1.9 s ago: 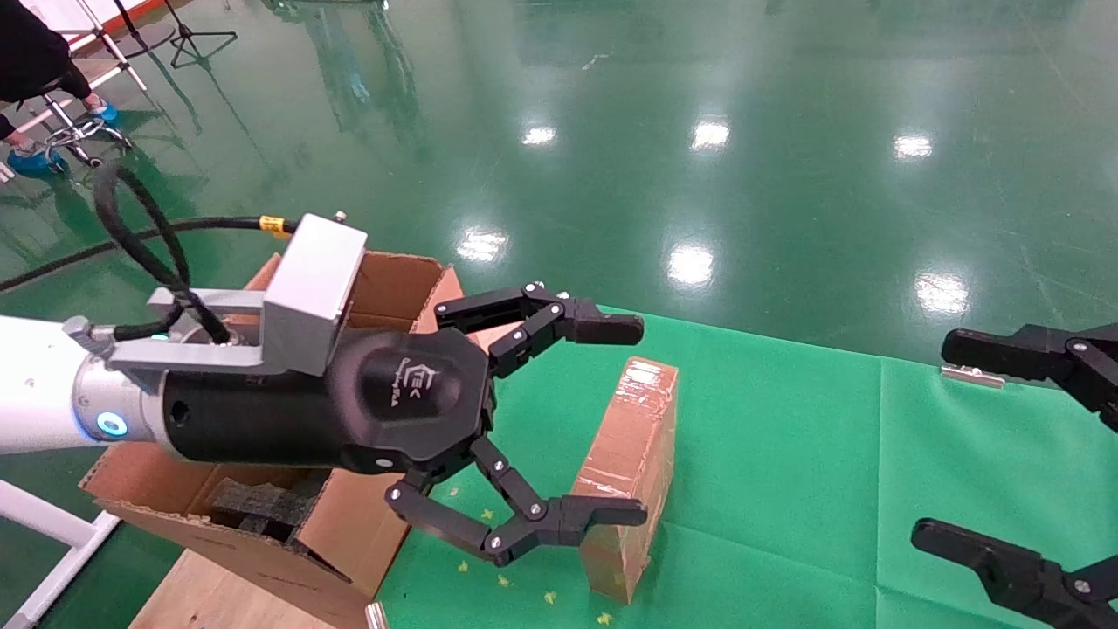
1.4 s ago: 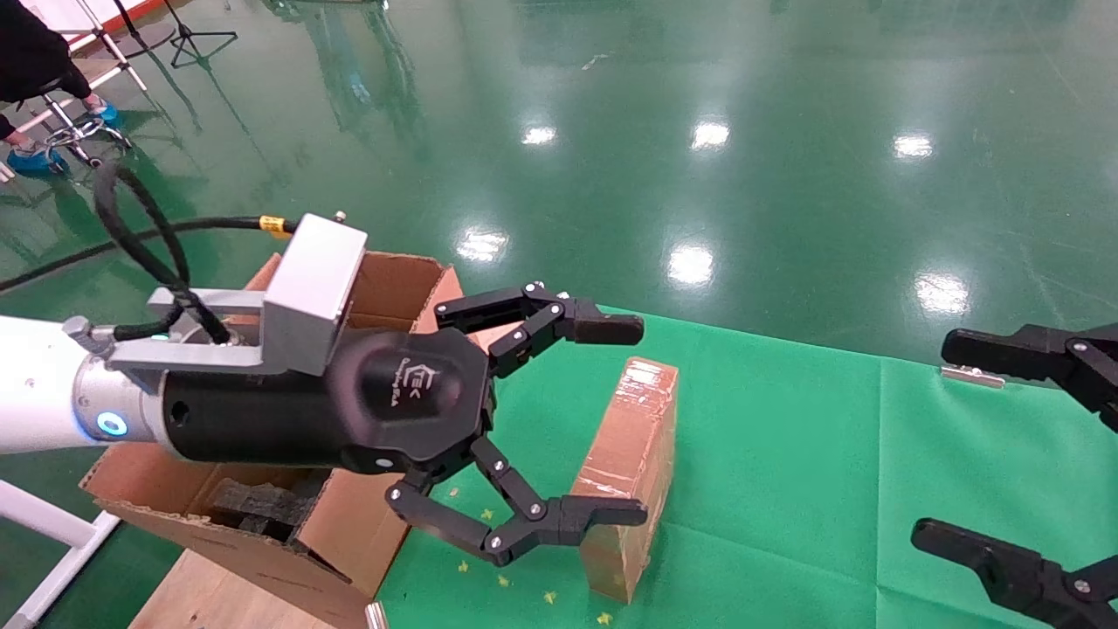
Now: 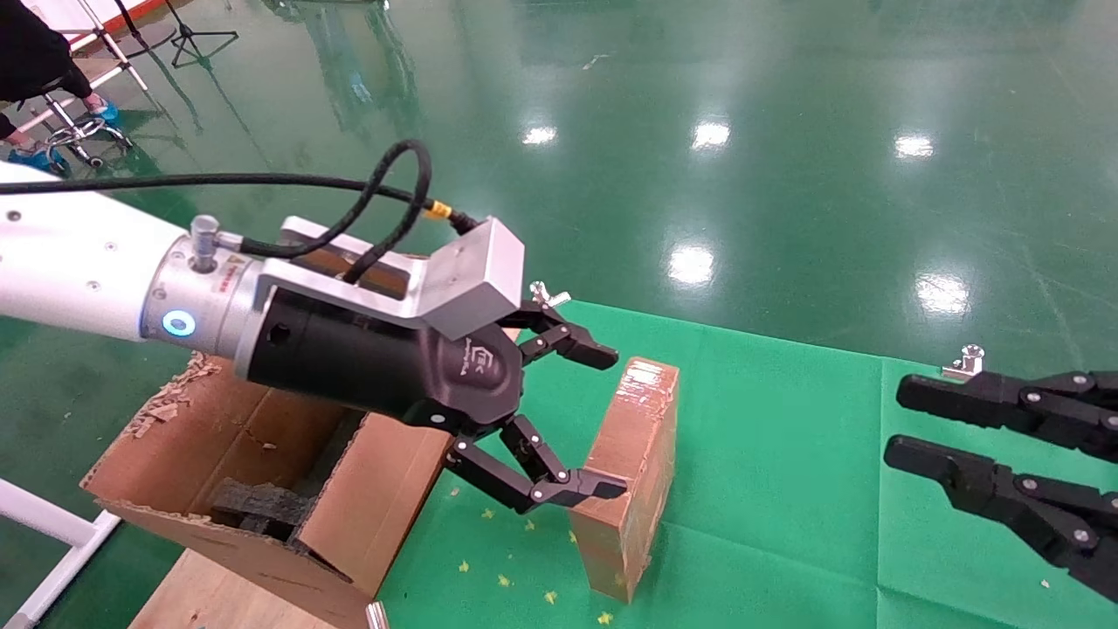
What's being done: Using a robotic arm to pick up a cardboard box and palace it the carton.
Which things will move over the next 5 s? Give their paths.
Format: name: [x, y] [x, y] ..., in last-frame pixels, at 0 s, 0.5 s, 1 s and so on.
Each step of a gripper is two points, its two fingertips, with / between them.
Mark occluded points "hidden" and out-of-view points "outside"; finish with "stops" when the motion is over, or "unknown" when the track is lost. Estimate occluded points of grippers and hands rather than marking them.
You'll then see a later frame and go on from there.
small taped cardboard box: [627, 479] [627, 479] [627, 479] [627, 479] [627, 479] [627, 479] [627, 479] [628, 478] [631, 439] [605, 291] [468, 306]
robot's left gripper: [613, 513]/[618, 402] [619, 514]/[608, 421] [623, 511]/[602, 425] [663, 521]/[618, 447] [675, 516]/[617, 455] [680, 525]/[620, 465] [680, 525]/[621, 467] [674, 521]/[627, 474] [666, 496]/[638, 470] [640, 266]/[613, 257] [406, 136]/[382, 131]

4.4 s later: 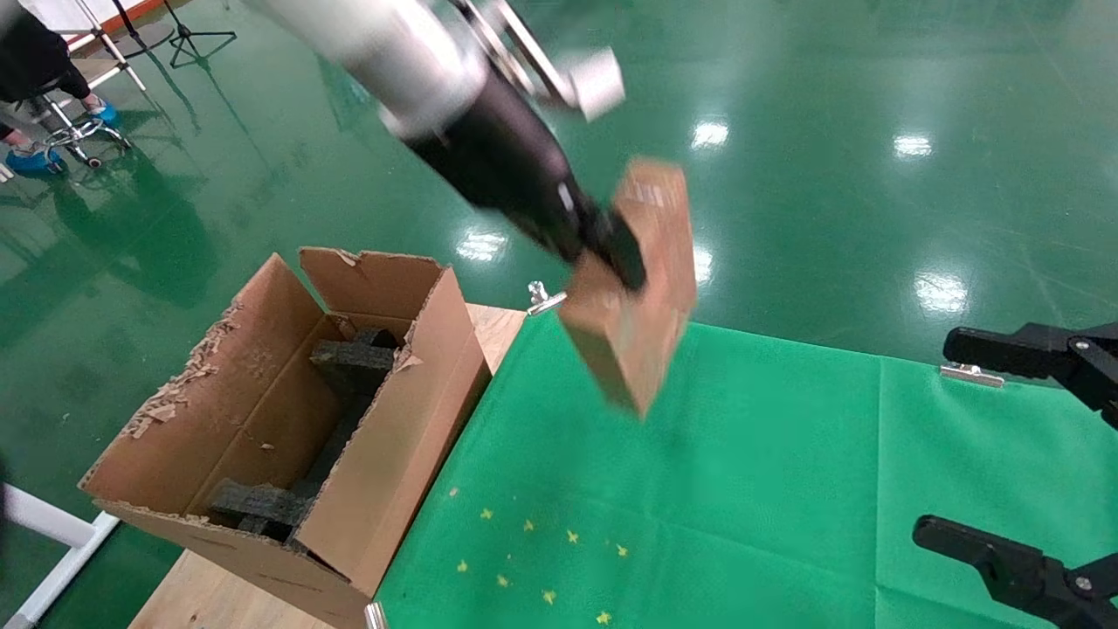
small taped cardboard box: [632, 288] [495, 303] [359, 317] [222, 332] [226, 351] [231, 370] [236, 390] [247, 406] [254, 415] [258, 422] [262, 426]
robot's left gripper: [660, 328]/[632, 315] [457, 132]/[433, 127] [272, 221]/[249, 216] [232, 328]/[211, 321] [214, 372]/[195, 363] [201, 365]/[190, 360] [213, 386]/[205, 382] [233, 408]/[226, 404] [249, 424]/[242, 421] [262, 435]/[255, 432] [266, 435]/[258, 432]

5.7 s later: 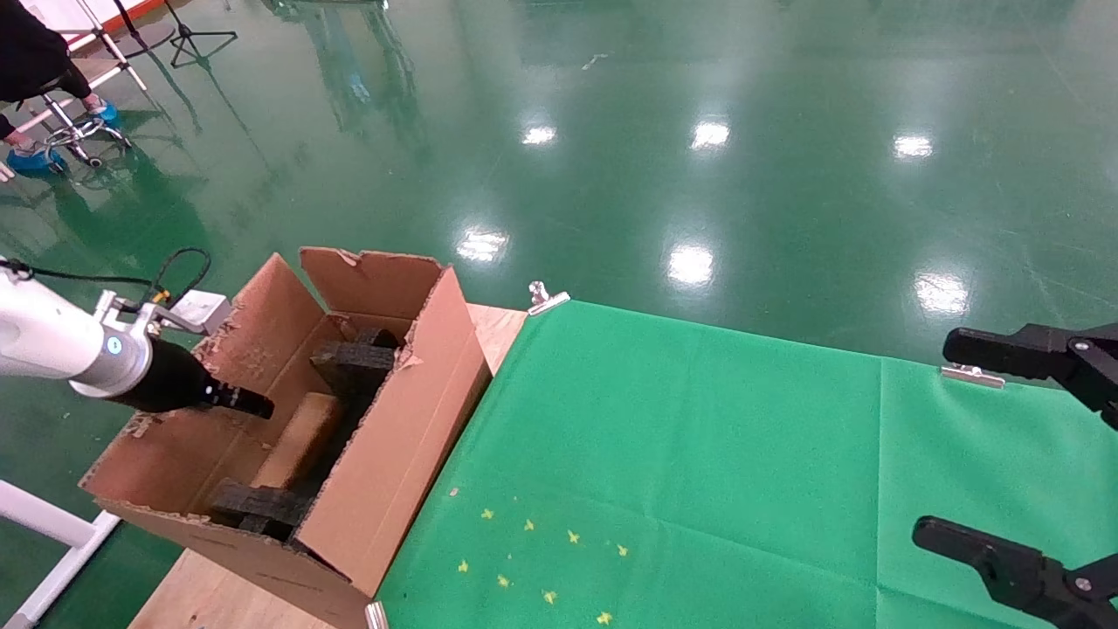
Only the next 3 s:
robot's left gripper: [275, 418]/[246, 408] [321, 308]/[274, 298] [413, 196]/[365, 208] [474, 209]/[428, 222] [575, 273]/[535, 268] [636, 333]/[606, 296] [651, 422]/[639, 328]

